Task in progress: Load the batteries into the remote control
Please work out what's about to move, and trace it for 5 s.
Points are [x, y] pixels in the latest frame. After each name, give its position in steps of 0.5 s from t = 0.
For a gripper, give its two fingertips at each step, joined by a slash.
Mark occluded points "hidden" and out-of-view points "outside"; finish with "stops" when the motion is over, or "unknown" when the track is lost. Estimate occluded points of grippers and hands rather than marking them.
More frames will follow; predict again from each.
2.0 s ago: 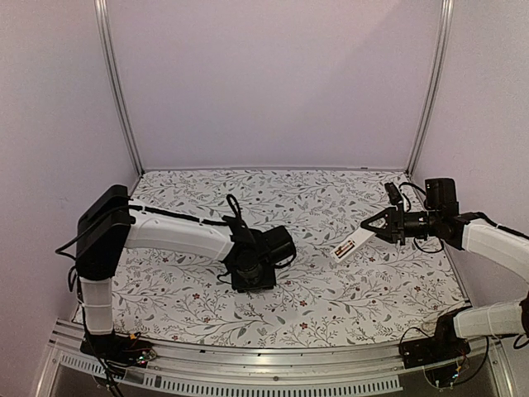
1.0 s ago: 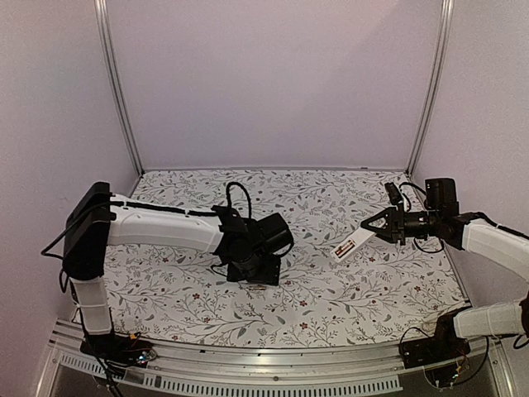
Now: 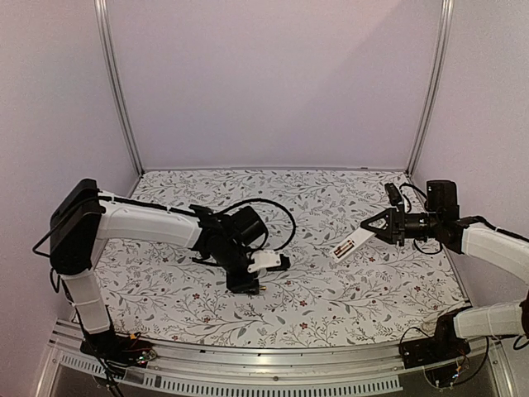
white remote control: [358, 239] [357, 239] [351, 239] [331, 239] [312, 238] [310, 237] stops
black and gold battery: [257, 288] [257, 288] [262, 270] [281, 234] [294, 247] hidden hidden hidden hidden hidden [292, 248]
robot's left gripper: [255, 278]/[256, 293] [256, 288]/[256, 295] [258, 279]/[259, 281] [273, 232]/[274, 233] [284, 258]/[286, 259] [283, 255]/[284, 256] [284, 254]/[286, 256] [285, 253]/[288, 256] [285, 250]/[291, 256] [280, 229]/[298, 250] [246, 219]/[270, 247]
robot's right gripper: [363, 225]/[364, 228] [362, 226]/[363, 228] [358, 226]/[359, 229] [330, 228]/[331, 231] [315, 225]/[316, 228] [313, 226]/[313, 229] [312, 226]/[313, 230] [312, 227]/[313, 231] [311, 228]/[312, 231] [311, 228]/[311, 231] [314, 225]/[314, 228]

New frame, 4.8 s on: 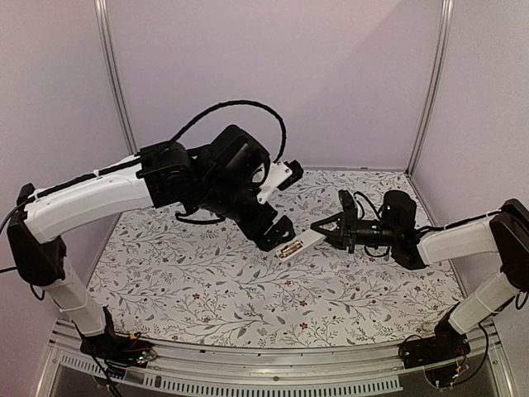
white remote control: [306, 240] [309, 239] [310, 248] [312, 254] [312, 256] [312, 256] [312, 258] [312, 259] [314, 254] [318, 246] [323, 241]
black and gold battery: [290, 248] [294, 247] [295, 260] [300, 267] hidden hidden hidden hidden hidden [304, 260] [307, 258]
robot's left gripper: [266, 208]/[292, 237] [251, 224]/[263, 245] [275, 264]/[272, 282] [287, 278]/[283, 289] [293, 282]/[290, 291] [294, 285]/[292, 291] [296, 286]/[294, 289] [297, 287]/[295, 291] [302, 276]/[299, 284] [277, 203]/[293, 246] [293, 240]/[304, 255]
robot's right gripper: [313, 227]/[313, 231] [316, 225]/[317, 229] [312, 234]/[313, 238] [310, 242]/[311, 245] [310, 245]/[310, 248] [310, 245]/[310, 249] [309, 248]/[309, 251] [309, 249]/[309, 252] [312, 244]/[313, 247] [319, 234]/[320, 236] [323, 225]/[324, 226]

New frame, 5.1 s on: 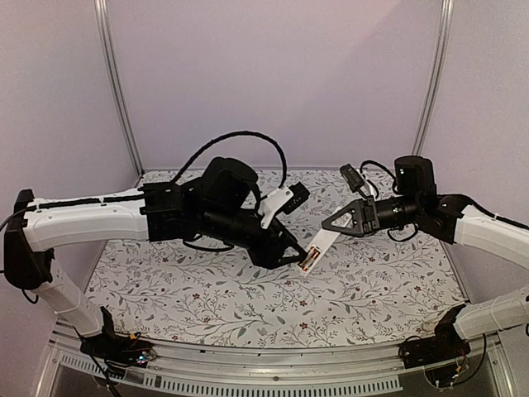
white remote control: [324, 241] [327, 237] [329, 236] [331, 236] [332, 238] [330, 245] [328, 251] [327, 252] [325, 251] stops
black and gold battery: [308, 257] [311, 255] [313, 252] [316, 250] [318, 251] [317, 256] [316, 262] [314, 262] [312, 261] [310, 260] [308, 258]
robot's left gripper: [295, 242]/[305, 256] [300, 248]/[307, 256] [305, 243]/[315, 255] [302, 237]/[316, 251] [228, 241]/[248, 250] [219, 262]/[237, 271] [224, 269]/[238, 277] [229, 272]/[236, 277] [232, 262]/[239, 266] [274, 245]/[280, 251] [285, 260]/[290, 267]
robot's right gripper: [324, 225]/[324, 226] [326, 221]/[326, 223] [326, 221]/[326, 222] [326, 220]/[327, 221] [336, 227]/[338, 229] [333, 236]/[335, 238] [332, 237]/[334, 239] [331, 237]/[333, 239] [328, 236]/[330, 238] stops

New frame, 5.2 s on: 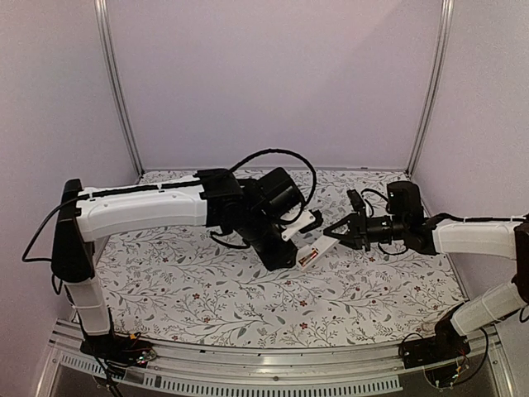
white remote control: [322, 246] [322, 247] [322, 249] [322, 251] [332, 246] [329, 252] [320, 266] [323, 275] [324, 278] stops
black and gold battery: [308, 257] [307, 259] [307, 261] [307, 262] [317, 256] [316, 261] [308, 275] [310, 277] stops
robot's left gripper: [287, 258]/[292, 266] [289, 260]/[294, 267] [289, 262]/[294, 269] [291, 261]/[295, 267] [289, 259]/[299, 273] [278, 242]/[297, 260] [281, 230]/[300, 243] [294, 221]/[314, 230] [297, 229]/[318, 241] [287, 239]/[297, 246] [276, 238]/[288, 246]
robot's right gripper: [325, 233]/[327, 236] [323, 234]/[325, 237] [324, 235]/[326, 238] [325, 239]/[327, 241] [328, 238]/[330, 241] [330, 244]/[332, 246] [323, 255]/[327, 259] [327, 264]/[338, 271] [333, 263]/[347, 269] [336, 264]/[350, 269] [333, 266]/[347, 272]

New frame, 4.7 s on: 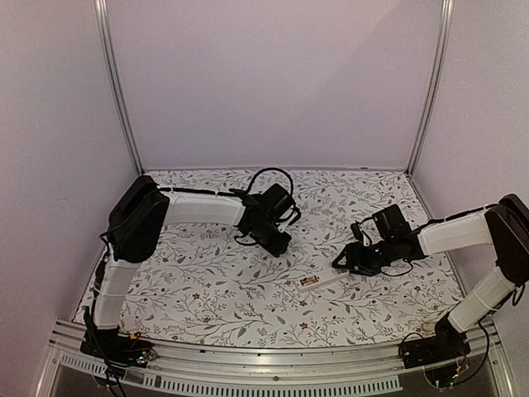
robot's left gripper: [275, 245]/[283, 251] [298, 217]/[310, 225] [298, 227]/[309, 234] [256, 252]/[264, 259] [238, 247]/[248, 253] [244, 252]/[248, 255] [248, 256]/[251, 260] [250, 260]/[254, 263] [241, 246]/[248, 250] [241, 260]/[247, 264] [252, 268]/[255, 271]
robot's right gripper: [333, 265]/[346, 270] [345, 257]/[360, 264] [352, 255]/[367, 263] [348, 247]/[362, 254] [344, 244]/[357, 252] [340, 246]/[352, 253] [340, 246]/[351, 253] [329, 248]/[340, 253] [316, 255]/[328, 258] stops

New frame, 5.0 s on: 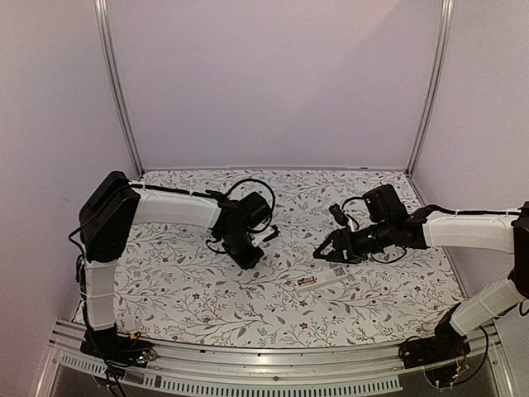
white battery cover: [246, 272] [265, 281] [258, 274] [265, 257] [275, 254] [277, 251] [295, 243] [304, 250] [297, 268] [298, 276] hidden
robot's left gripper: [250, 266]/[253, 269] [261, 273]/[261, 273] [248, 266]/[248, 266] [256, 252]/[256, 252] [265, 250]/[265, 250] [266, 242]/[271, 245] [243, 219]/[258, 226] [257, 235]/[263, 240] [288, 266]/[277, 276] [301, 275]/[290, 277] [304, 287]/[296, 288]
robot's right gripper: [314, 256]/[326, 259] [315, 255]/[326, 258] [312, 256]/[325, 260] [294, 248]/[305, 254] [277, 251]/[286, 257] [275, 255]/[275, 255] [299, 243]/[299, 243] [309, 248]/[310, 248] [305, 263]/[305, 262] [304, 274]/[304, 273] [303, 280]/[303, 279]

